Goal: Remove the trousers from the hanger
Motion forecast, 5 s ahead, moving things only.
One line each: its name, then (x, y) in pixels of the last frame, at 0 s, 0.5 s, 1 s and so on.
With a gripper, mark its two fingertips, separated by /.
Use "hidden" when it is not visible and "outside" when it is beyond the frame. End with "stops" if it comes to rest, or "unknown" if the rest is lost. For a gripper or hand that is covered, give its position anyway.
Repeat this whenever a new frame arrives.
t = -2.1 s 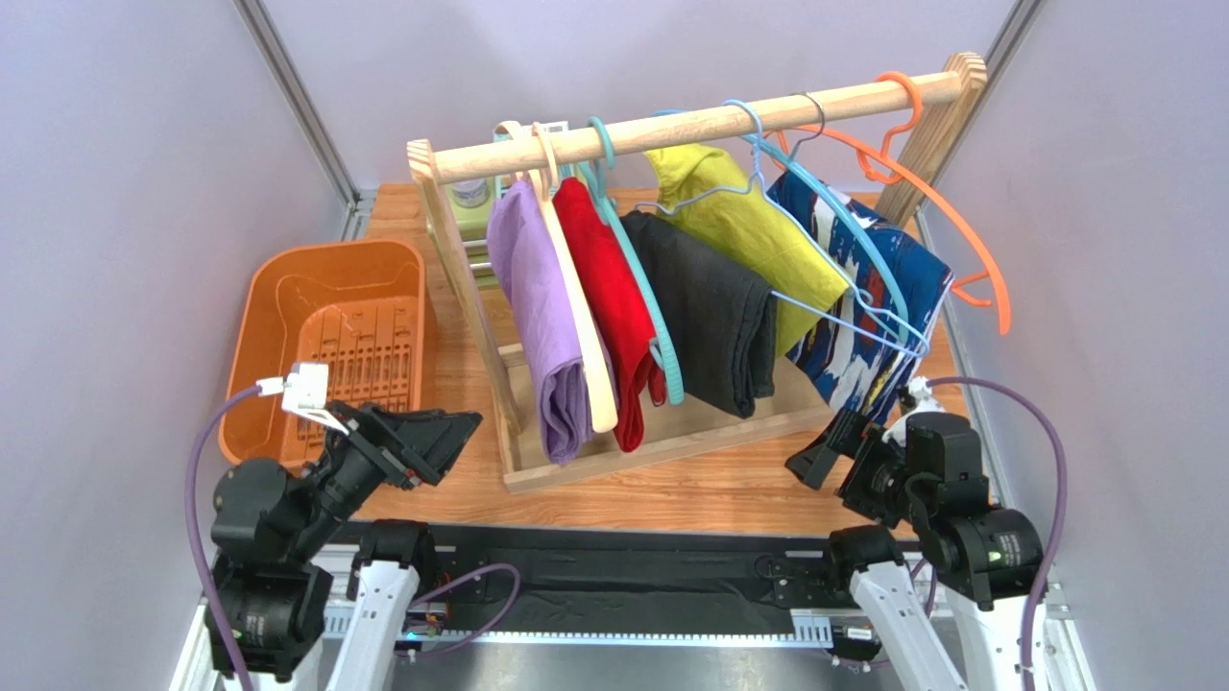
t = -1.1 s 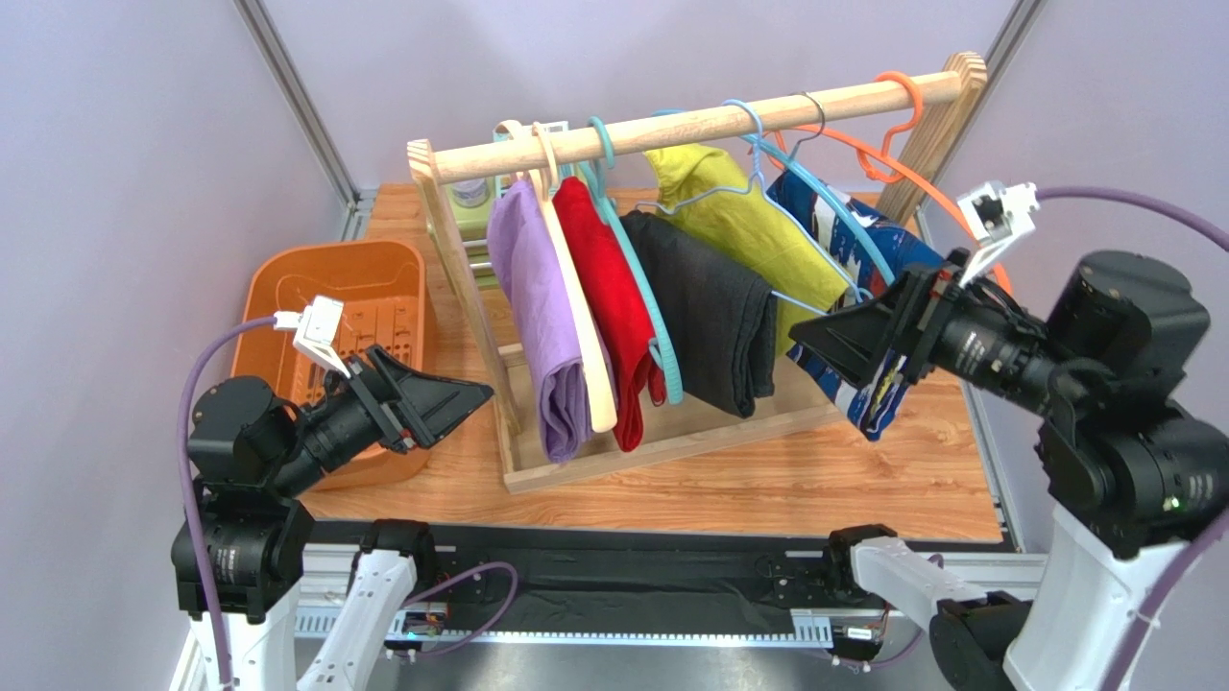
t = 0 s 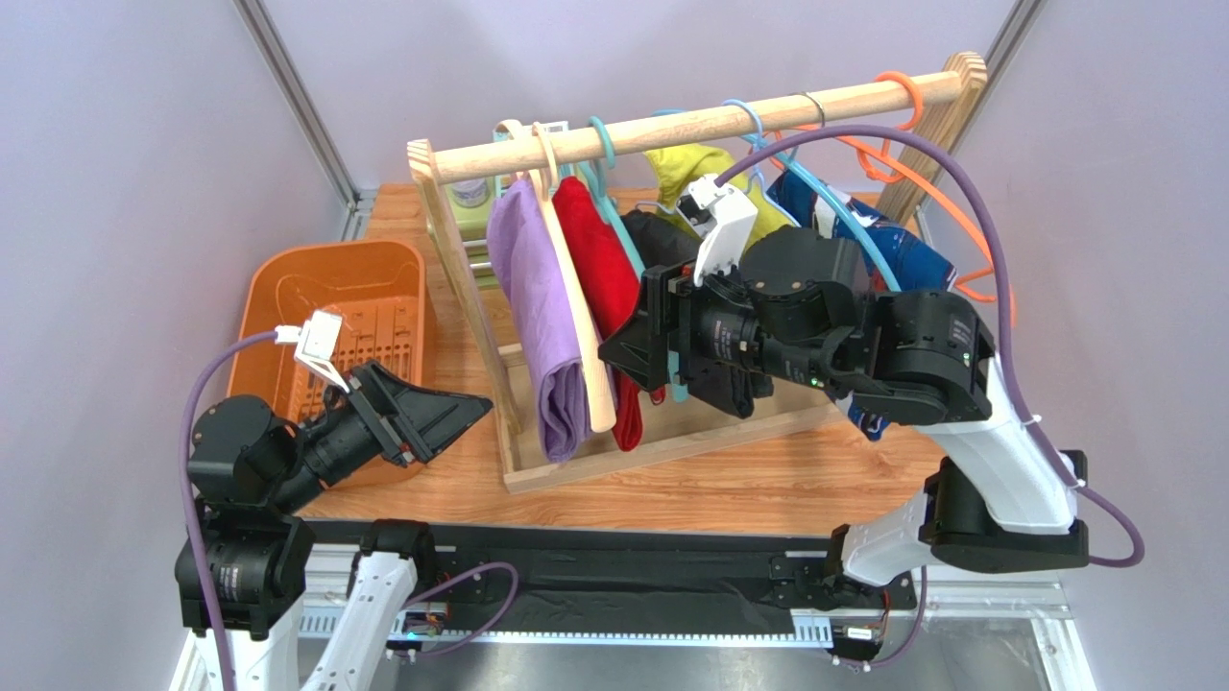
purple trousers: (543, 317) (543, 320) (539, 316) (534, 316) (550, 344) (546, 345) (552, 338) (556, 342) (581, 375) (613, 413) (638, 446)
cream hanger: (566, 280) (571, 278) (562, 278) (552, 275) (538, 279) (528, 270) (534, 251) (538, 242) (560, 282) (602, 331) (633, 360)
robot's left gripper: (466, 399)/(489, 398) (463, 406)/(487, 404) (458, 401)/(484, 402) (461, 401)/(485, 402) (464, 394)/(489, 394) (461, 390)/(486, 392) (465, 391)/(488, 393) (470, 388)/(489, 395) (475, 371)/(490, 381) stops
robot's right gripper: (605, 346)/(640, 330) (558, 345)/(594, 329) (560, 327)/(571, 323) (555, 324)/(564, 320) (536, 298)/(544, 294) (533, 299)/(540, 296) (534, 250)/(541, 248) (523, 247)/(528, 246) (553, 286)/(559, 286) (600, 354)/(604, 353) (636, 374)/(640, 373)

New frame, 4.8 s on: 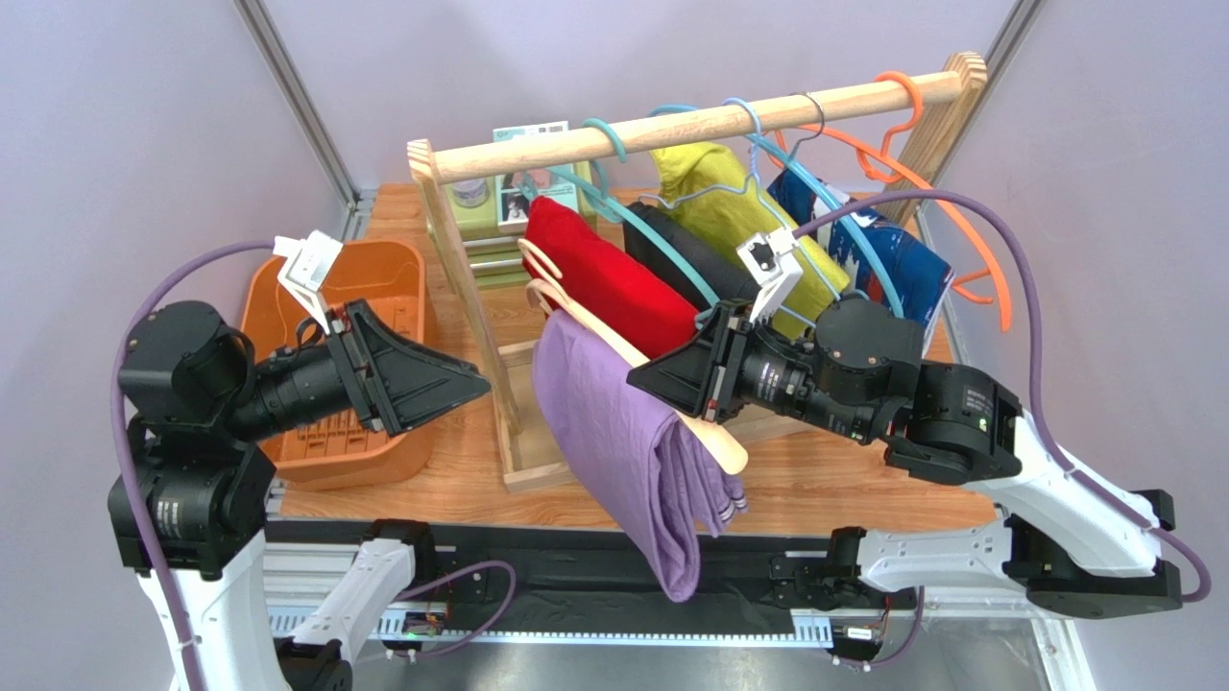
purple trousers: (632, 443) (649, 451) (648, 454) (646, 456) (643, 451) (640, 448) (638, 447) (638, 449) (638, 456) (624, 464) (581, 469)
cream hanger: (630, 361) (639, 359) (647, 350) (644, 346) (640, 340) (635, 337) (634, 336) (634, 337) (639, 347) (636, 365) (638, 378)
robot's left gripper: (477, 368)/(488, 380) (523, 363)/(540, 379) (588, 376)/(633, 412) (603, 365)/(664, 399) (603, 392)/(672, 427) (605, 397)/(666, 421) (605, 390)/(662, 409) (639, 401)/(639, 401) (645, 417)/(645, 417) (617, 416)/(617, 416) (573, 413)/(573, 413)
robot's right gripper: (634, 373)/(637, 372) (642, 368)/(646, 367) (649, 356)/(653, 356) (645, 349)/(649, 350) (643, 341)/(647, 342) (636, 339)/(640, 340) (636, 338)/(639, 339) (635, 338)/(638, 339) (647, 354)/(651, 355) (642, 372)/(646, 372) (644, 386)/(647, 385)

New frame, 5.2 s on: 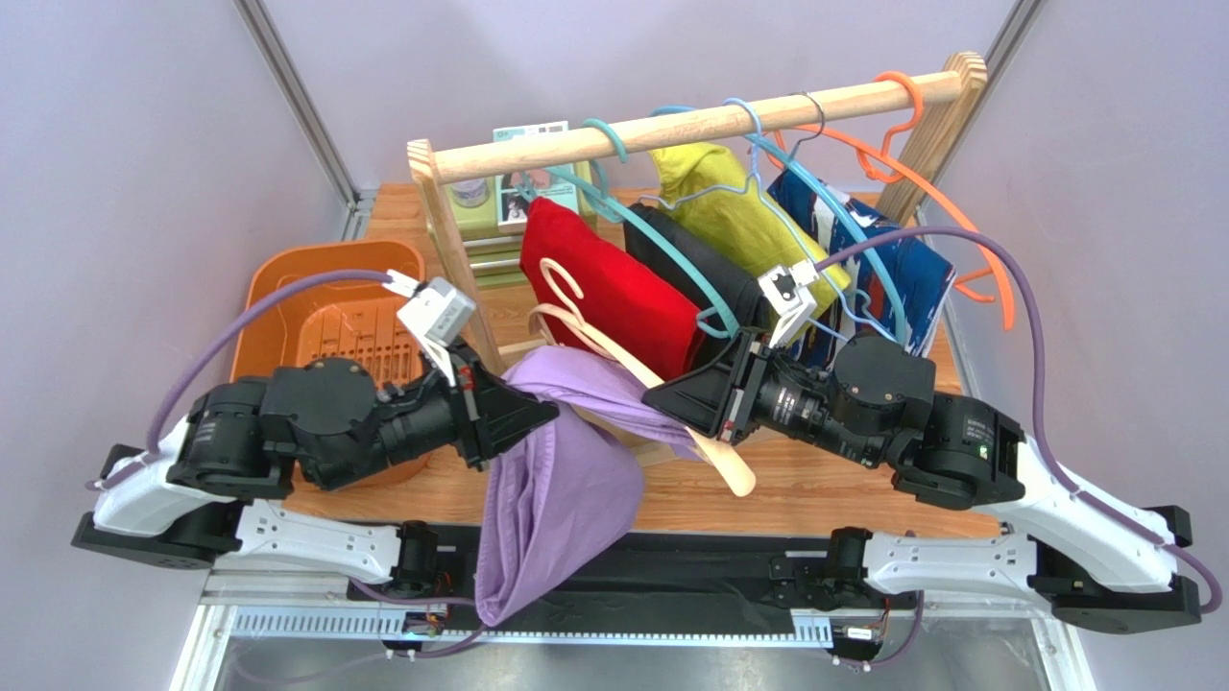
purple trousers: (565, 470) (490, 408) (459, 392) (428, 415) (460, 440) (501, 447) (454, 425) (393, 333) (347, 307) (272, 378) (336, 368)
cream hanger: (639, 382) (682, 414) (713, 425) (718, 429) (723, 433) (728, 438) (728, 438) (739, 434) (755, 436) stops
robot's left gripper: (554, 406)/(554, 406) (470, 340)/(470, 340) (430, 314)/(430, 314) (409, 340)/(409, 340) (447, 371)/(447, 371) (488, 376)/(488, 376) (415, 352)/(415, 352) (366, 245)/(366, 245) (281, 211)/(281, 211) (231, 283)/(231, 283) (309, 301)/(309, 301)
robot's right gripper: (649, 394)/(652, 393) (687, 426)/(690, 425) (728, 443)/(730, 441) (738, 448)/(740, 446) (742, 453)/(744, 451) (746, 457)/(748, 455) (748, 455)/(750, 453) (753, 452)/(755, 450) (770, 452)/(773, 449) (767, 449)/(770, 446) (764, 441)/(767, 438)

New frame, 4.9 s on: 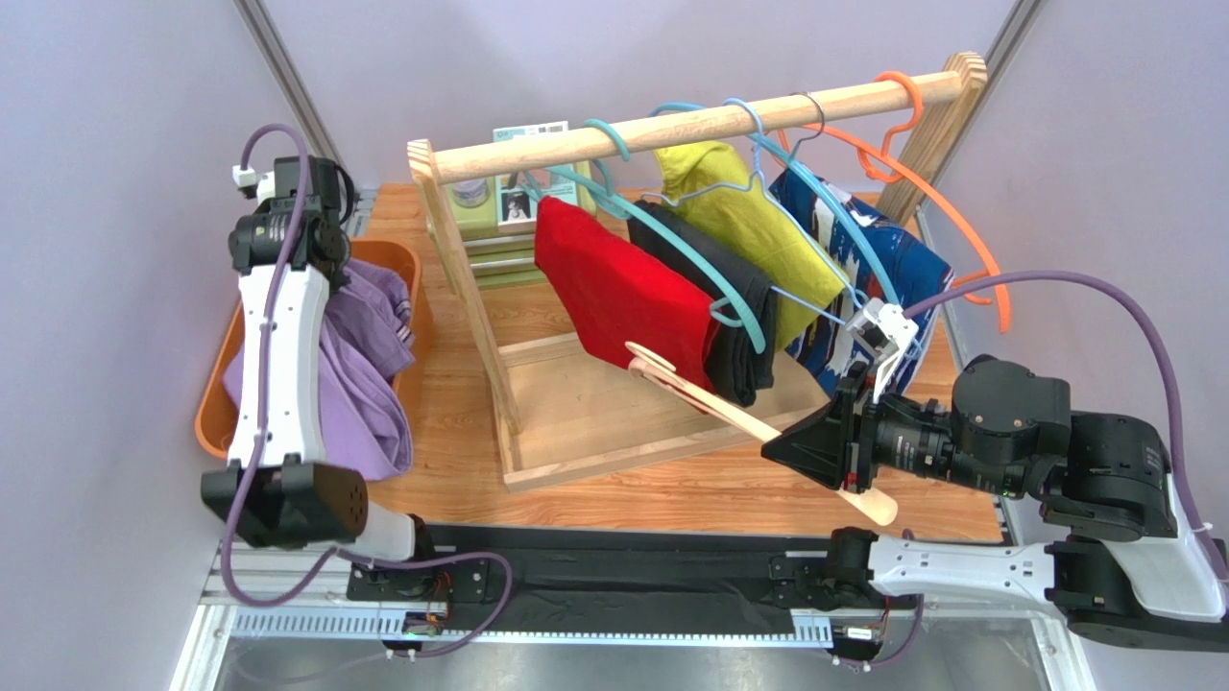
purple trousers: (334, 374) (340, 347) stops
cream hanger: (761, 434) (735, 421) (739, 433) (684, 435) (615, 384) (610, 353) (553, 285) (536, 255) (548, 267) (551, 287) (543, 290)
robot's left gripper: (301, 302)/(301, 302) (322, 297)/(322, 297) (309, 304)/(364, 270) (363, 322)/(413, 285) (366, 350)/(415, 314) (375, 346)/(423, 318) (393, 346)/(438, 324) (395, 346)/(439, 325) (401, 359)/(445, 336) (412, 365)/(453, 345) (415, 358)/(455, 340)
robot's right gripper: (765, 444)/(768, 441) (736, 427)/(739, 423) (745, 442)/(748, 438) (697, 459)/(699, 455) (621, 386)/(624, 386) (601, 336)/(604, 339) (552, 261)/(554, 265) (512, 228)/(514, 232) (543, 268)/(545, 269) (547, 301)/(548, 302) (538, 324)/(540, 323)

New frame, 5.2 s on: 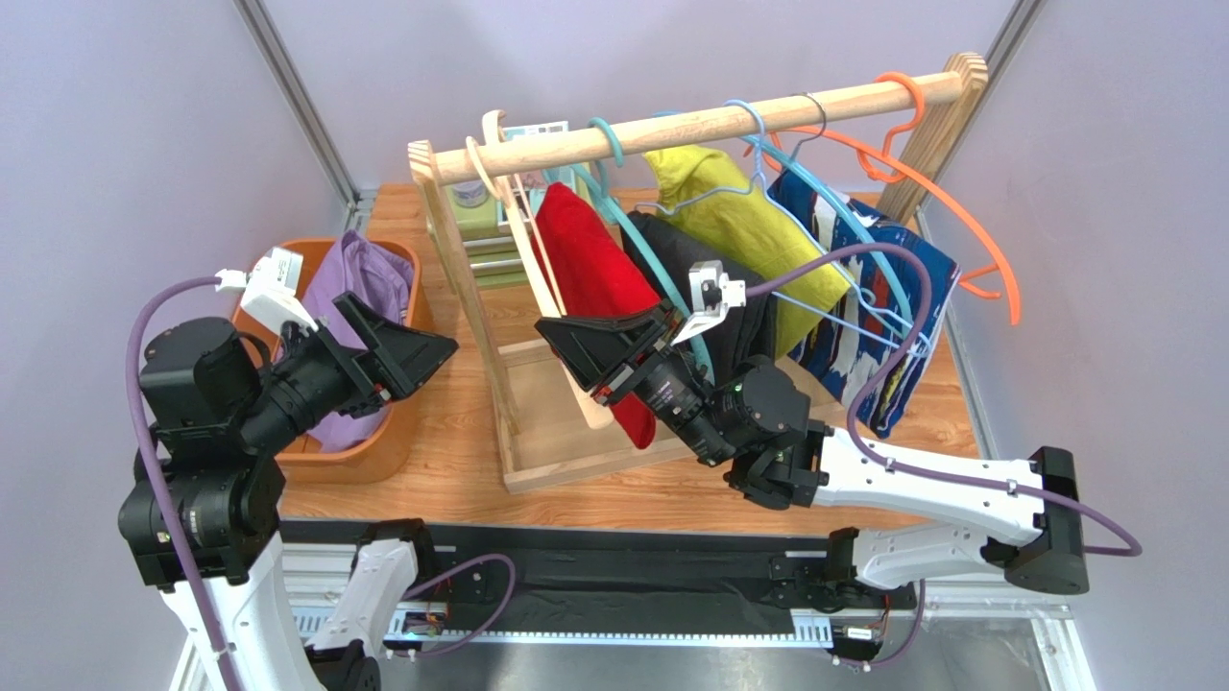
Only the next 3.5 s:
cream hanger: (540, 288) (511, 288) (536, 293) (521, 298) (509, 297) (534, 292) (541, 290) (551, 284)
robot's left gripper: (413, 358)/(454, 340) (414, 371)/(456, 353) (408, 371)/(457, 370) (468, 374)/(497, 424) (496, 447)/(509, 492) (488, 441)/(514, 447) (504, 450)/(528, 437) (508, 445)/(530, 431)
robot's right gripper: (540, 325)/(542, 324) (530, 354)/(552, 336) (595, 419)/(628, 350) (746, 451)/(767, 392) (710, 454)/(741, 438) (699, 462)/(727, 471) (705, 453)/(722, 474) (707, 453)/(723, 478)

